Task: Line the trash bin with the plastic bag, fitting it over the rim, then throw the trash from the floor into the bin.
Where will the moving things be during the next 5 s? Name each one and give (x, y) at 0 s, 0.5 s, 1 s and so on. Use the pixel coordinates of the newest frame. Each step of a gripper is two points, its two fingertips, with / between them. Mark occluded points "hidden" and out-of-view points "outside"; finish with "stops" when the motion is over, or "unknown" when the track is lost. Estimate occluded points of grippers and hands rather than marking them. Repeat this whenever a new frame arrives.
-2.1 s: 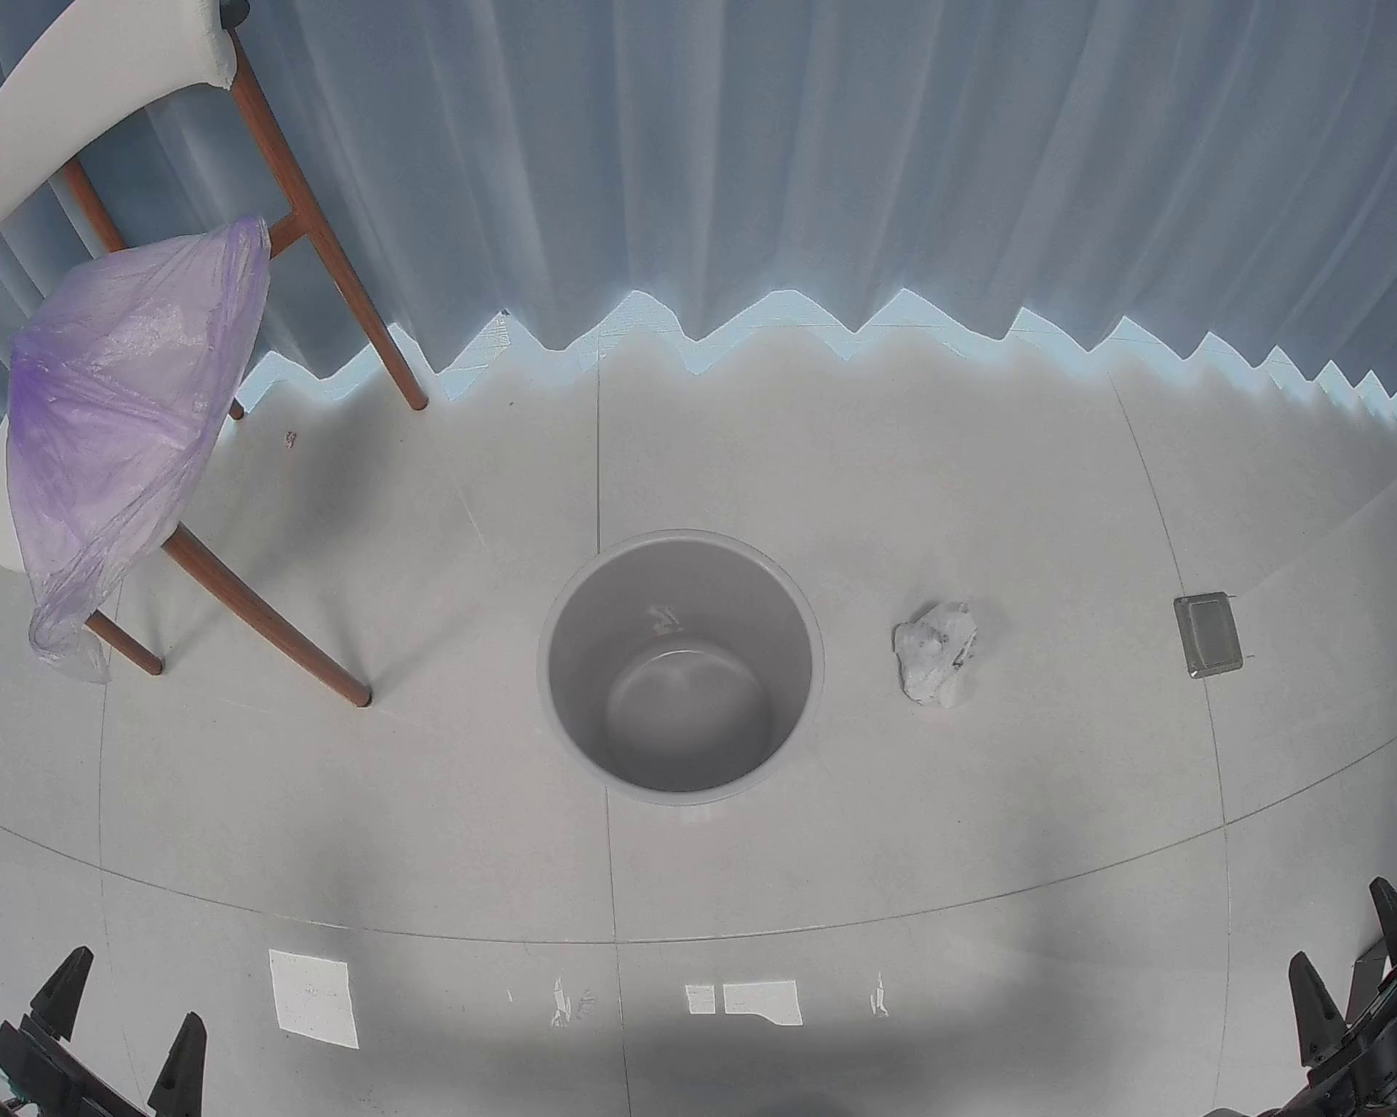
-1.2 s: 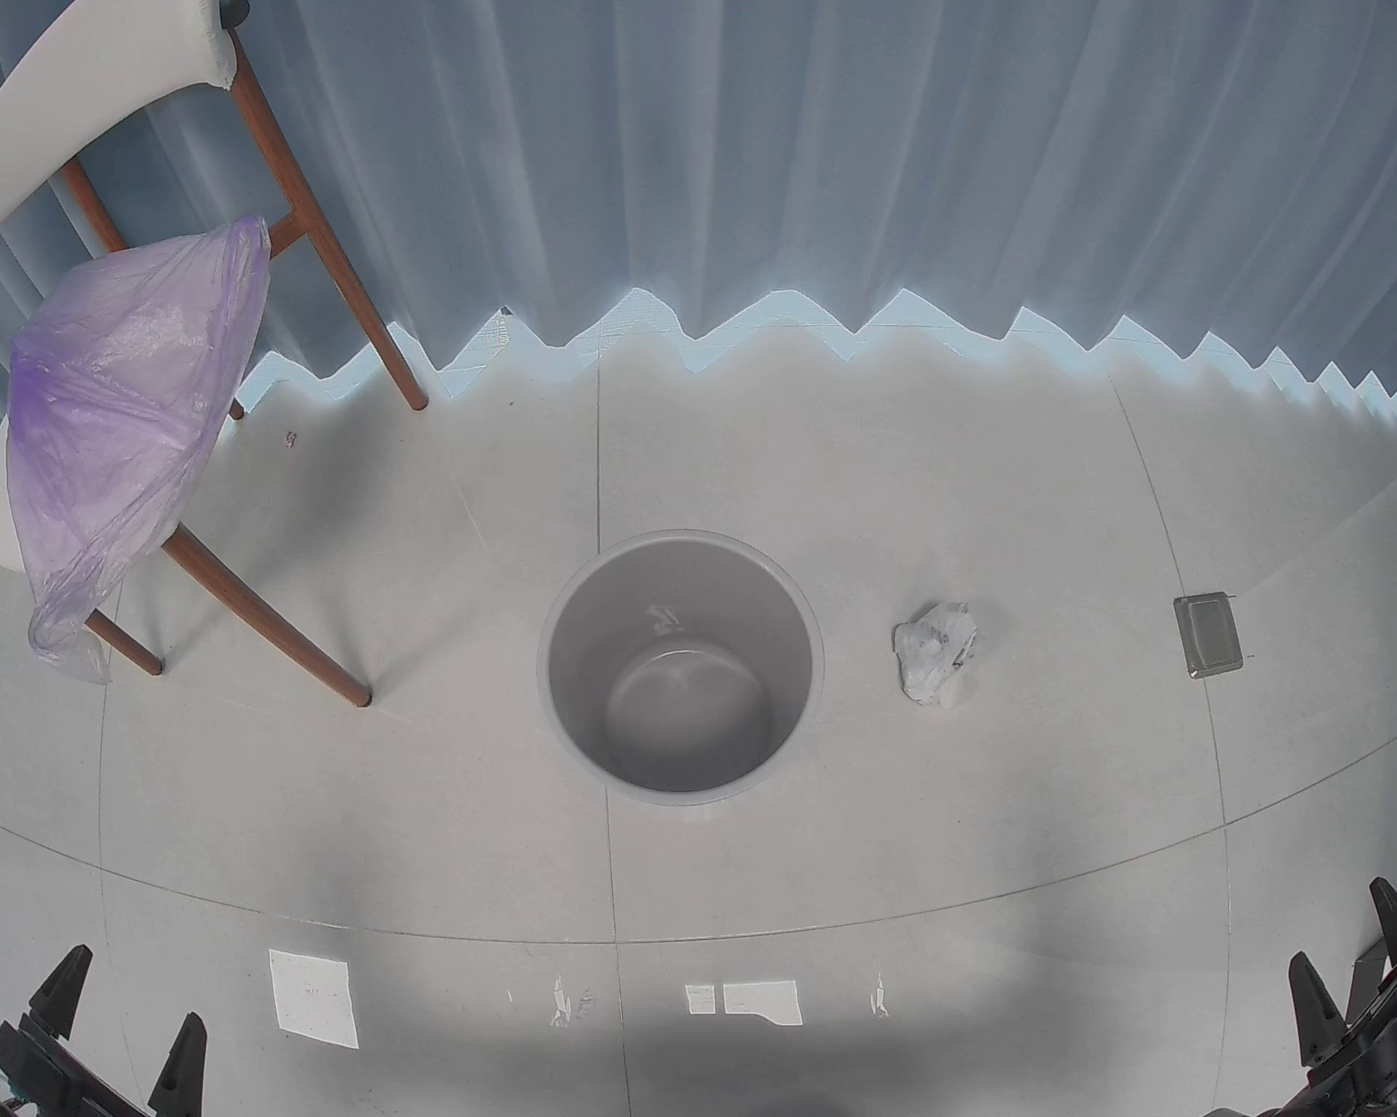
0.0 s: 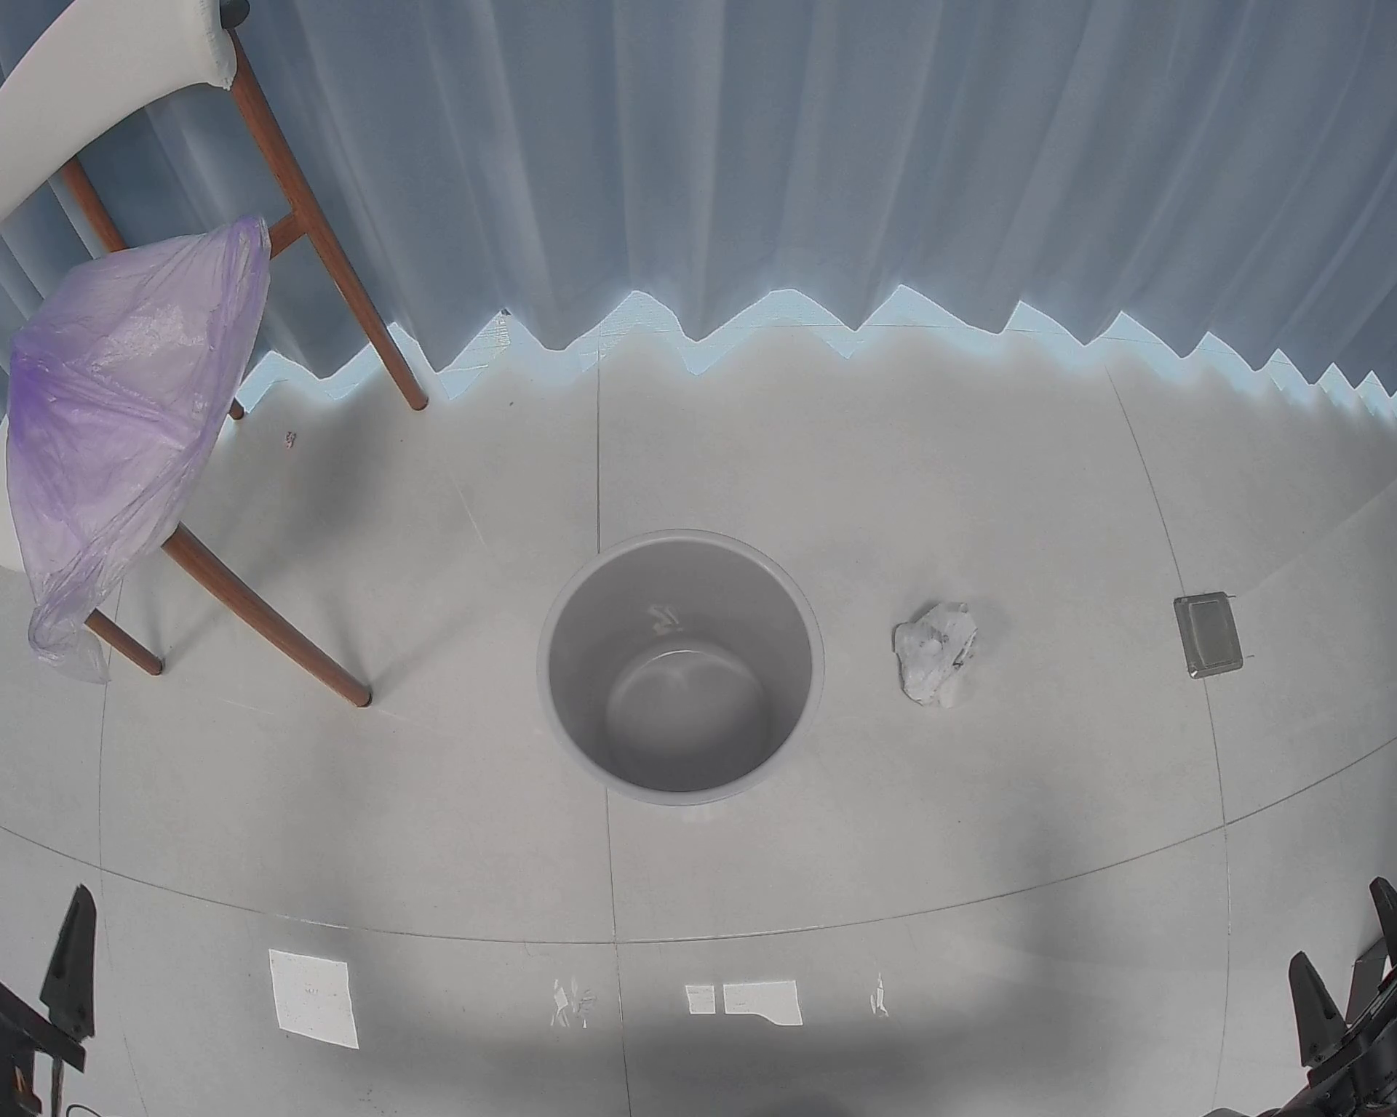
purple plastic bag: (127, 415) (127, 415) (127, 415) (127, 415) (127, 415) (128, 415) (129, 412) (105, 397) (126, 415) (267, 416) (383, 432)
robot's left gripper: outside/(86, 892) outside/(53, 719) (15, 513)/(115, 565) (80, 433)/(170, 497) (138, 434)/(225, 497) (148, 408)/(234, 466) (186, 439)/(190, 442) (118, 422)/(123, 424) (138, 388)/(143, 388) (324, 279)/(329, 276) (473, 120)/(477, 109)

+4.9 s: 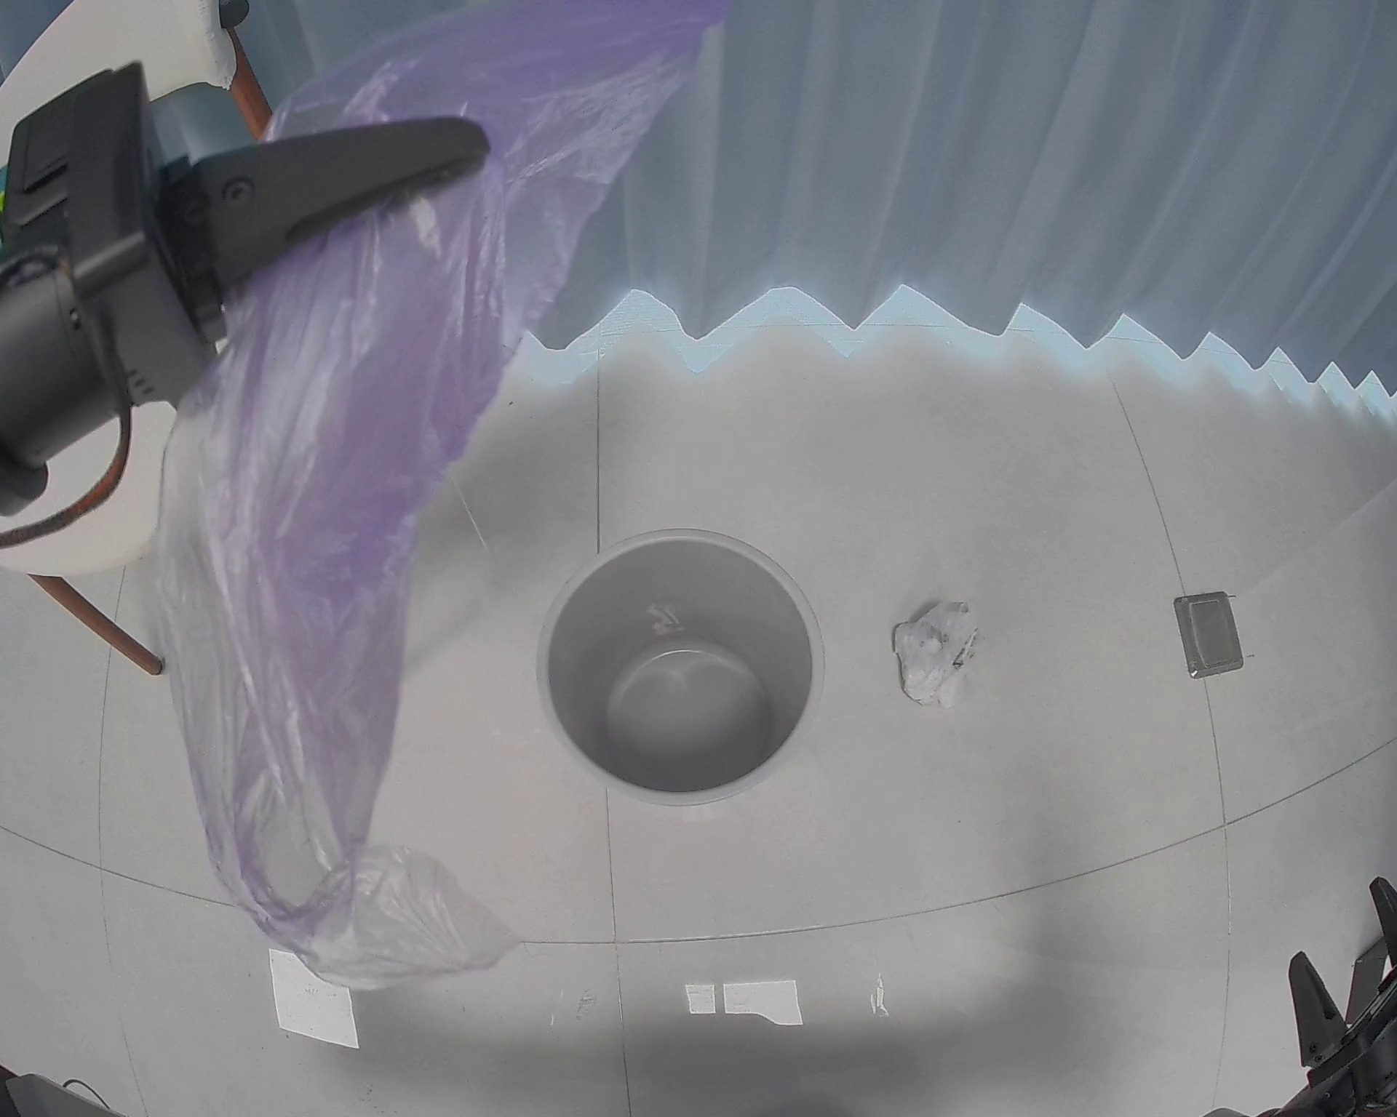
purple plastic bag: (371, 425) (462, 477) (487, 510) (453, 557) (440, 615) (467, 642) (512, 662) (569, 692) (606, 680) (622, 690) (644, 707)
robot's left gripper: (473, 139)/(477, 128) (463, 149)/(467, 139) (452, 208)/(456, 199) (478, 345)/(484, 338) (494, 429)/(499, 424) (507, 478)/(513, 476) (587, 474)/(595, 473) (625, 585)/(633, 587) (551, 604)/(557, 607) (621, 636)/(628, 639) (657, 648)/(663, 651)

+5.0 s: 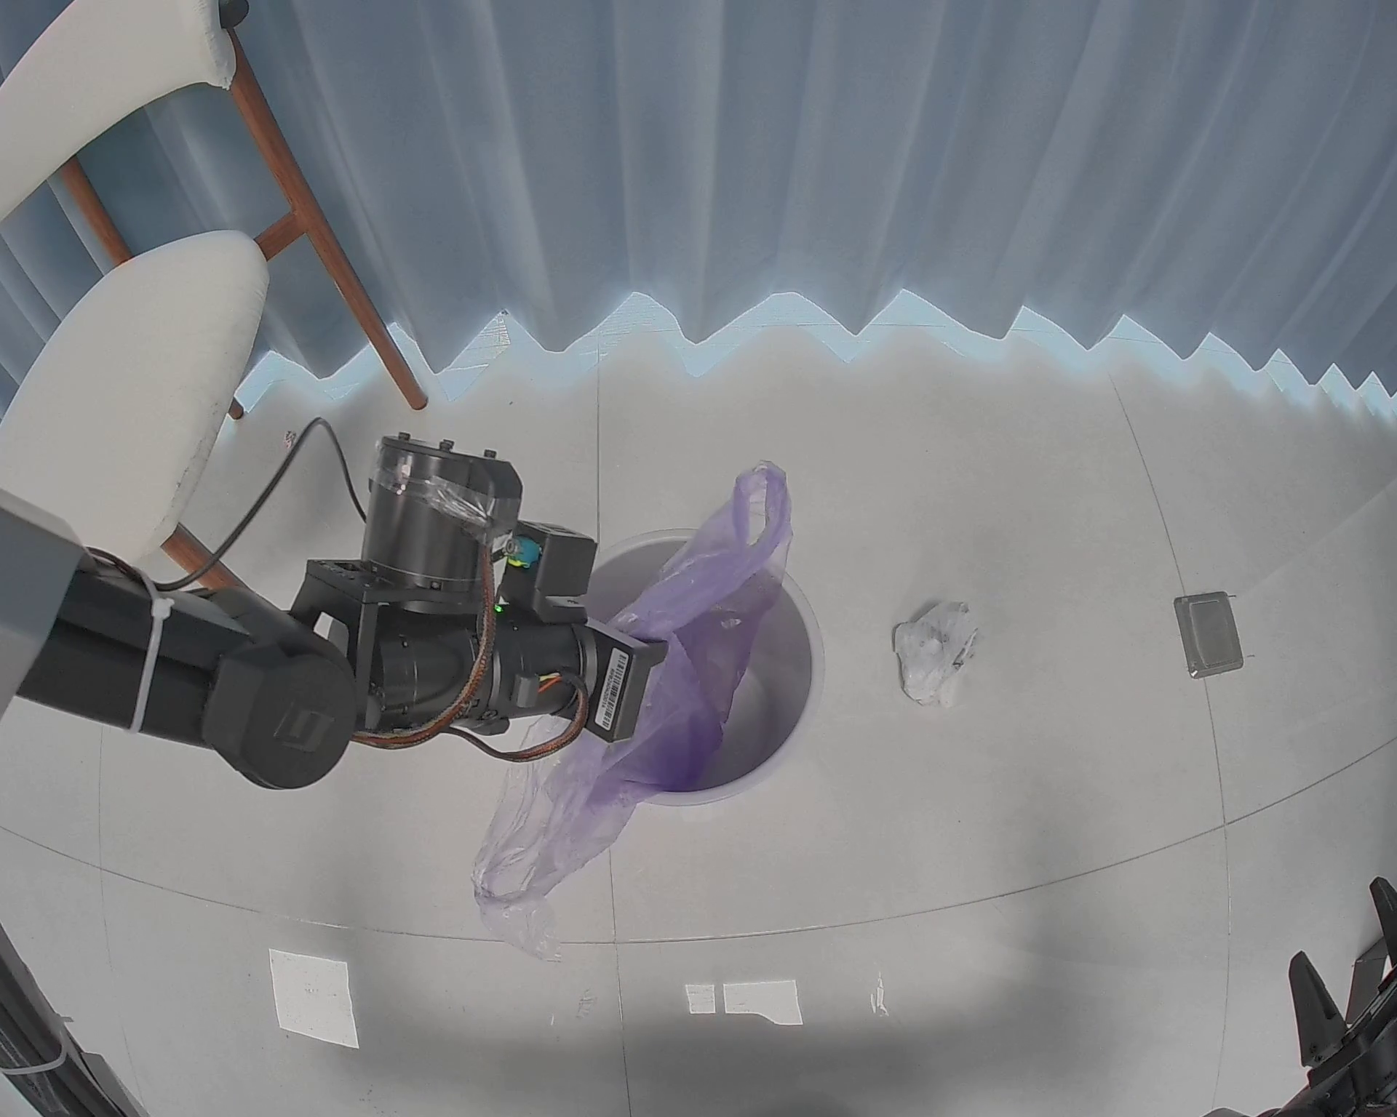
purple plastic bag: (644, 707) (677, 696) (674, 700) (670, 705) (666, 709) (661, 713) (665, 713) (667, 717) (678, 722) (686, 725) (689, 728)
robot's left gripper: (657, 648)/(663, 651) (674, 674)/(679, 677) (670, 678)/(675, 680) (660, 675)/(666, 678) (656, 691)/(661, 694) (662, 700)/(667, 703) (674, 700)/(679, 704) (684, 712)/(690, 715) (706, 733)/(712, 736) (715, 747)/(721, 750) (711, 758)/(716, 761)
robot's right gripper: (1294, 964)/(1368, 892) (1294, 964)/(1368, 892) (1291, 968)/(1366, 893) (1289, 970)/(1366, 892) (1294, 964)/(1371, 889) (1342, 929)/outside (1314, 927)/(1368, 840) (1274, 880)/(1293, 846) (1188, 882)/(1195, 893) (1078, 784)/(1096, 866) (943, 681)/(989, 779)

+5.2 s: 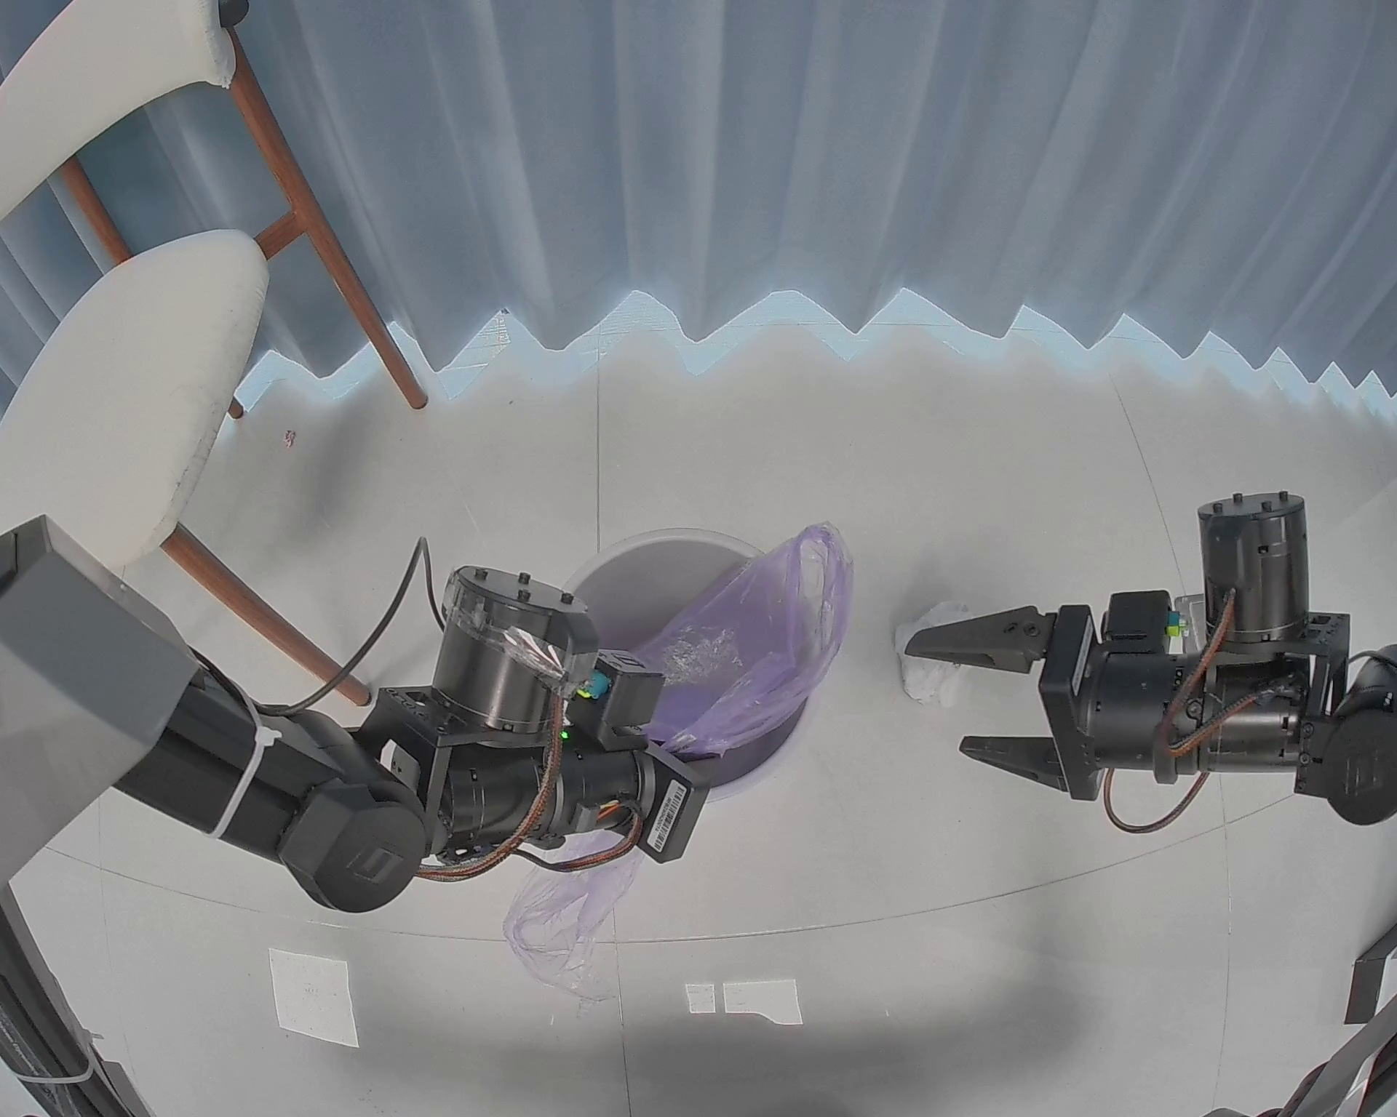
robot's left gripper: (710, 759)/(715, 763) (709, 761)/(715, 765) (713, 765)/(718, 769) (729, 776)/(734, 780) (730, 776)/(736, 780) (729, 776)/(735, 779) (721, 767)/(726, 770) (731, 768)/(737, 771) (661, 744)/(733, 786) (560, 720)/(677, 785) (479, 760)/(590, 836)
robot's right gripper: (913, 660)/(966, 757) (869, 658)/(940, 731) (836, 653)/(909, 722) (818, 633)/(892, 700) (823, 624)/(895, 689) (821, 633)/(894, 698) (839, 682)/(844, 686) (816, 640)/(821, 644) (788, 598)/(793, 601) (799, 602)/(804, 605) (802, 614)/(807, 617)

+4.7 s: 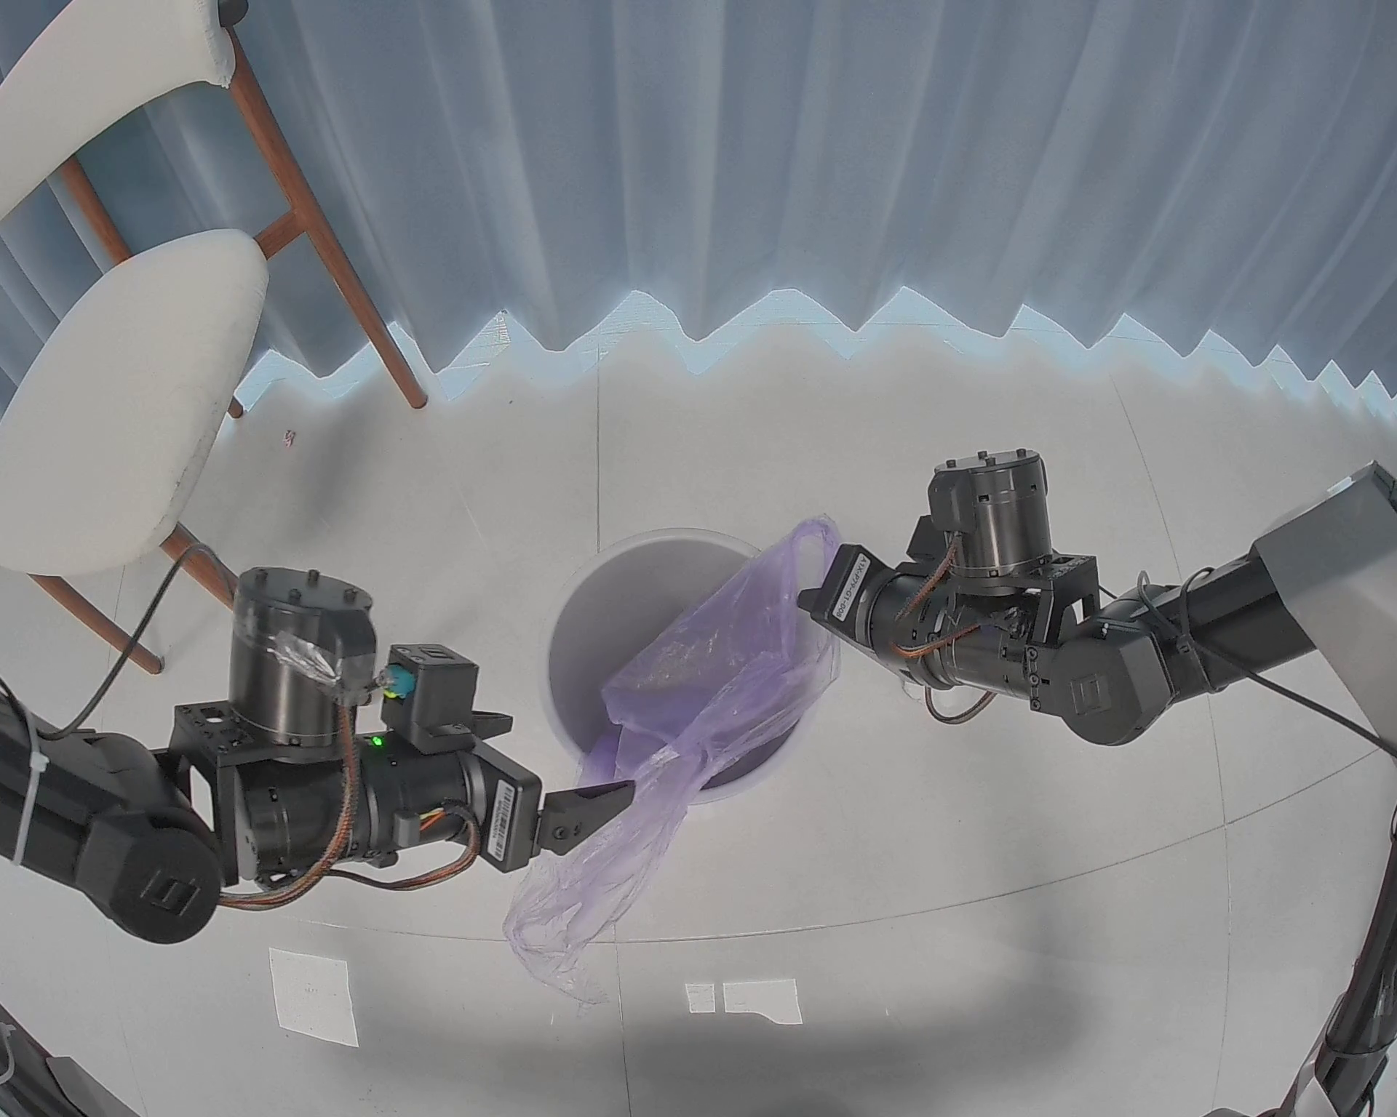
purple plastic bag: (679, 729) (679, 731) (679, 731) (679, 731) (678, 728) (677, 724) (672, 716) (661, 702) (642, 683) (635, 660) (634, 661)
robot's left gripper: (514, 726)/(630, 790) (475, 767)/(586, 847) (495, 762)/(605, 839) (527, 748)/(634, 820) (558, 759)/(630, 806) (603, 764)/(608, 767) (585, 750)/(591, 753) (537, 720)/(542, 722) (498, 658)/(503, 659) (512, 600)/(517, 598) (514, 617)/(518, 615)
robot's right gripper: (802, 609)/(807, 612) (802, 615)/(807, 618) (803, 621)/(808, 625) (799, 614)/(805, 618) (799, 610)/(805, 614) (804, 604)/(809, 607) (809, 594)/(814, 598) (826, 574)/(830, 578) (835, 559)/(840, 561) (836, 564)/(841, 566) (831, 615)/(836, 616)

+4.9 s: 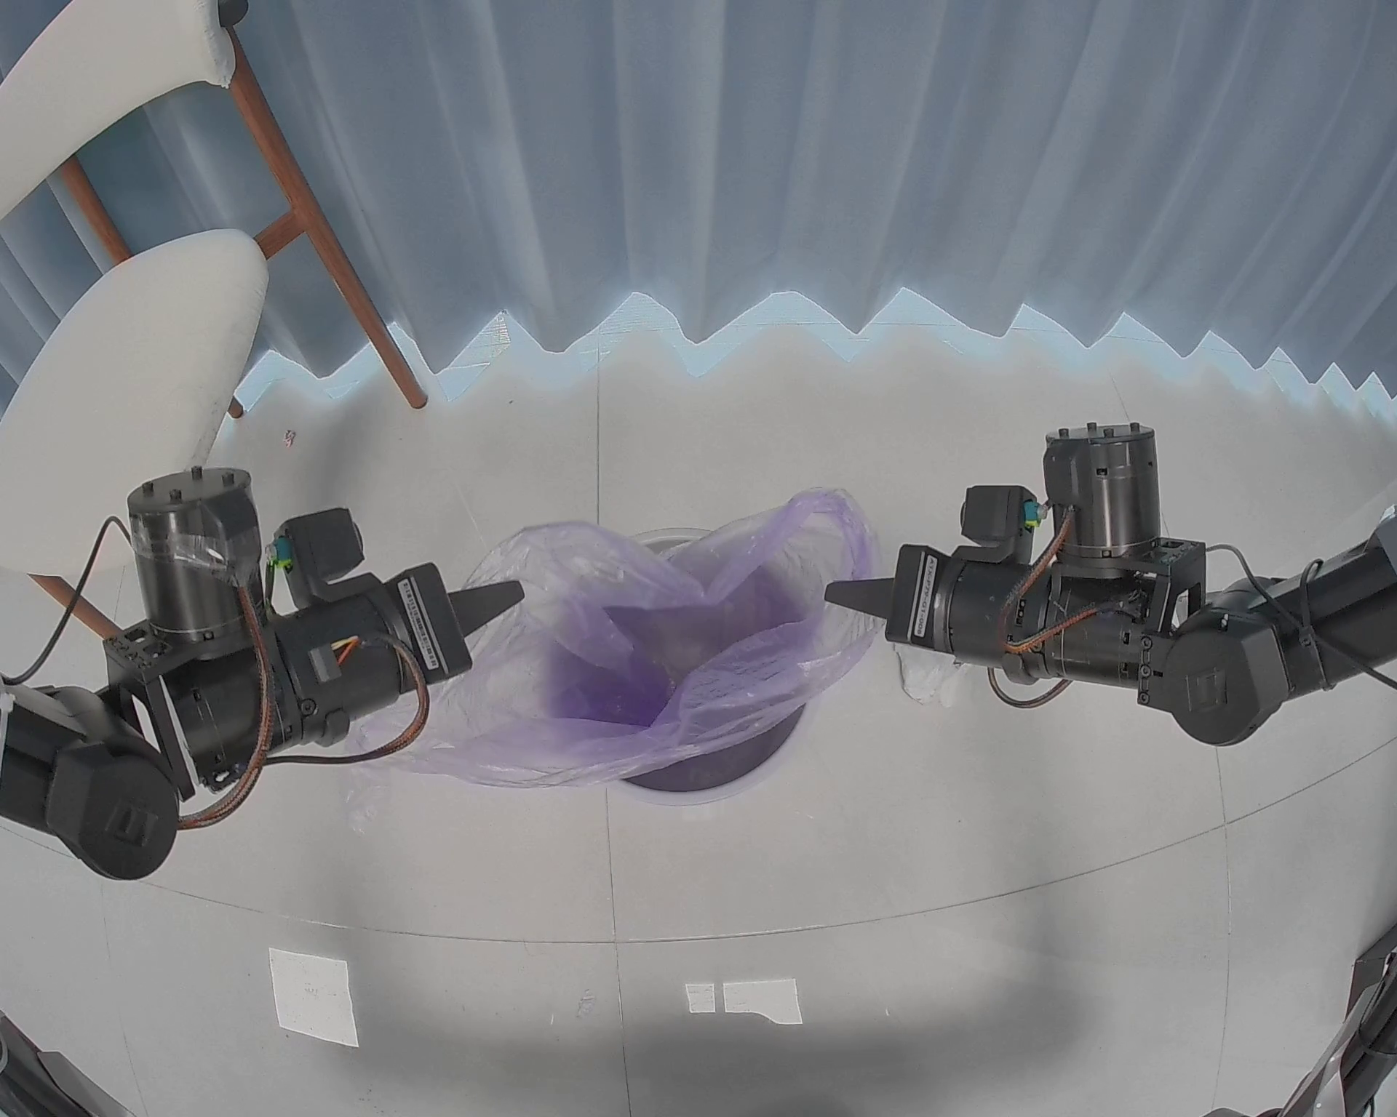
purple plastic bag: (633, 657) (637, 676) (639, 647) (643, 613) (659, 572) (669, 579) (672, 592) (674, 601) stops
robot's left gripper: (515, 597)/(519, 595) (517, 640)/(521, 638) (529, 570)/(533, 567) (530, 511)/(534, 508) (510, 506)/(514, 503) (497, 530)/(500, 526) (493, 561)/(497, 558) (499, 573)/(502, 570) (508, 605)/(511, 602) (454, 635)/(513, 563) (402, 696)/(460, 612)
robot's right gripper: (830, 603)/(835, 604) (829, 630)/(833, 630) (825, 571)/(829, 573) (835, 516)/(839, 517) (874, 476)/(877, 478) (873, 489)/(877, 491) (864, 520)/(868, 522) (855, 541)/(858, 543) (855, 560)/(858, 563) (848, 514)/(892, 579) (892, 545)/(940, 620)

